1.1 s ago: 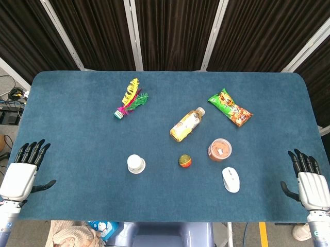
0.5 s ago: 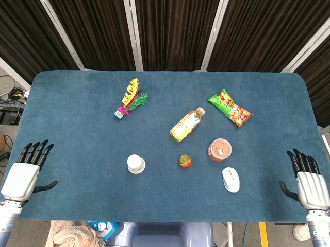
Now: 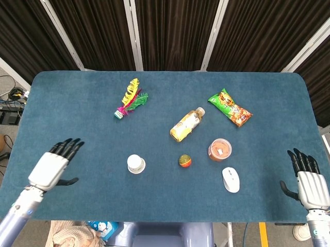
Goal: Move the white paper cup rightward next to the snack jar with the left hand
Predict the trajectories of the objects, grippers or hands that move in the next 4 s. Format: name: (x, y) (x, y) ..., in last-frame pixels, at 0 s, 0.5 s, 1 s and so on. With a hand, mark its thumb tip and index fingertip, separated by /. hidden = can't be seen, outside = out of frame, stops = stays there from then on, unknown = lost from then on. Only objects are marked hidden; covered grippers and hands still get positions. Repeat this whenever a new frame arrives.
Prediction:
white paper cup: (136, 164) (136, 164) (136, 164) (135, 165) (143, 160) (169, 155) (188, 158) (191, 162) (192, 161)
left robot hand: (78, 179)/(84, 143) (111, 173)/(122, 143) (126, 174)/(136, 146) (133, 172)/(140, 152) (141, 166)/(147, 147) (166, 162)/(173, 142) (187, 165)/(194, 145) (185, 168)/(194, 147) (165, 166)/(175, 139)
right robot hand: (281, 181)/(288, 151) (282, 181)/(289, 151) (282, 181)/(289, 150) (281, 181)/(288, 150) (281, 180)/(288, 150) (282, 180)/(289, 150) (284, 180)/(293, 150) stops

